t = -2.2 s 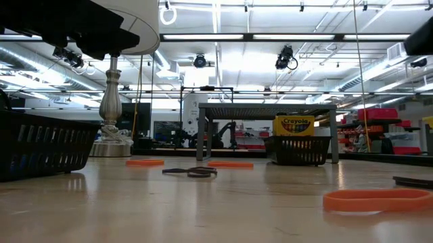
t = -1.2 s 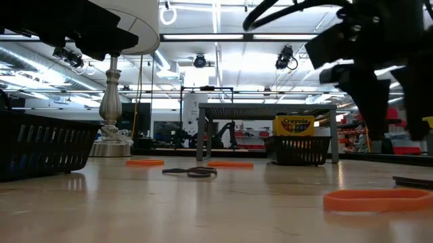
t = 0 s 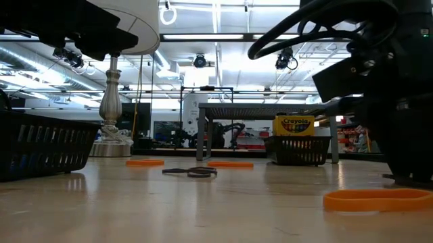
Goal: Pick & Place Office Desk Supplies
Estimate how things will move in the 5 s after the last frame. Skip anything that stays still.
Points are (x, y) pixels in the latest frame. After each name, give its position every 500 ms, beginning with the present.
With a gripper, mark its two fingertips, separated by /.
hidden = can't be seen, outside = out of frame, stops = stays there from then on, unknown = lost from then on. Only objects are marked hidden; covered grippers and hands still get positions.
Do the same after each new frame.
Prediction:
dark rubber band: (413, 182) (399, 164) hidden hidden hidden hidden hidden hidden hidden hidden hidden
robot's right gripper: (428, 195)/(408, 190) (390, 155)/(390, 155) outside outside outside outside outside/(428, 94) (399, 198)/(329, 184) (356, 212)/(340, 206) (336, 133)/(336, 132) outside

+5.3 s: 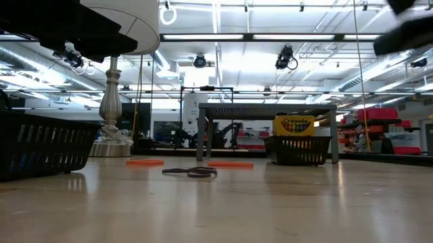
orange rubber band: (230, 164) (230, 164) (230, 164) (230, 164) (230, 164) (230, 161) (232, 163) (232, 164) (232, 164) (233, 161) (243, 165)
robot's right gripper: outside outside (383, 83)/(341, 87) (213, 104)/(208, 104) (220, 160)/(215, 157) (227, 173)/(226, 173) (262, 149)/(261, 149) (239, 148)/(234, 145) (232, 164)/(226, 159) (232, 176)/(232, 175) (263, 158)/(263, 158)

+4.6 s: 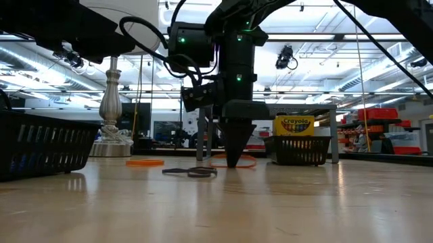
orange rubber band: (233, 161) (246, 166) (248, 167) (249, 166) (250, 166) (278, 152) (371, 85) hidden hidden hidden hidden
robot's right gripper: (232, 176)/(232, 176) (271, 142)/(271, 142) (263, 106)/(260, 106) (255, 165)/(242, 160) (246, 174)/(242, 172) (276, 160)/(276, 160) (374, 72)/(374, 72) outside outside outside outside

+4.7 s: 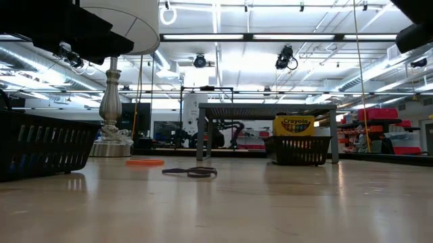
dark rubber band: (191, 172) (191, 172) (191, 172) (189, 172) (186, 172) (196, 168) (216, 158) (371, 77) hidden hidden hidden
robot's left gripper: (133, 46)/(110, 30) (135, 2)/outside (117, 40)/(89, 17) (113, 45)/(88, 24) (115, 51)/(92, 32) (115, 52)/(92, 33) (116, 60)/(94, 44) stops
robot's right gripper: outside (349, 1)/(303, 33) outside (206, 158)/(200, 158) (208, 181)/(200, 173) (203, 181)/(203, 181) (239, 126)/(239, 126) (371, 5)/(371, 6) outside outside outside

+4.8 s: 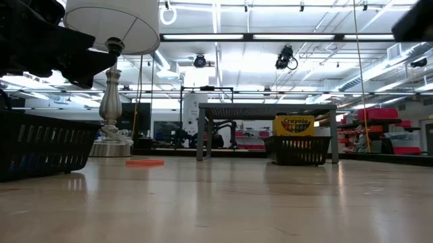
orange rubber band: (145, 162) (145, 162) (145, 162) (145, 162) (145, 162) (145, 162) (145, 162) (145, 162) (145, 162) (146, 163) (168, 146)
robot's left gripper: (116, 59)/(94, 43) (116, 60)/(94, 43) (116, 60)/(94, 43) (116, 60)/(94, 43) (116, 62)/(94, 46) (116, 63)/(94, 46) (136, 115)/(130, 112) (148, 147)/(151, 147) (144, 159)/(146, 159) (151, 165)/(151, 165) (187, 128)/(187, 128)
robot's right gripper: outside outside outside outside outside/(427, 85) (227, 66)/(224, 74) (190, 106)/(191, 106) (237, 134)/(229, 130) (243, 131)/(234, 125) (242, 131)/(233, 125) (231, 123)/(226, 119)

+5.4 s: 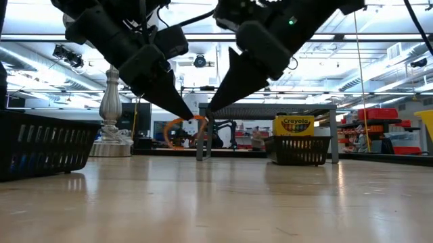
orange rubber band: (185, 132) (186, 119) (194, 117) (222, 119) (273, 101) (387, 18) hidden hidden hidden hidden hidden
robot's left gripper: (191, 117)/(191, 117) (194, 109)/(194, 109) (200, 100)/(200, 100) (197, 86)/(196, 86) (175, 105)/(172, 105) (173, 111)/(170, 110) (181, 99)/(177, 96) (183, 96)/(178, 94) (177, 35)/(161, 20) outside outside
robot's right gripper: (209, 108)/(214, 106) (197, 106)/(203, 109) (203, 112)/(205, 113) (210, 116)/(210, 116) (247, 100)/(247, 100) (426, 13)/(426, 13) outside outside outside outside/(277, 19) outside/(263, 29)

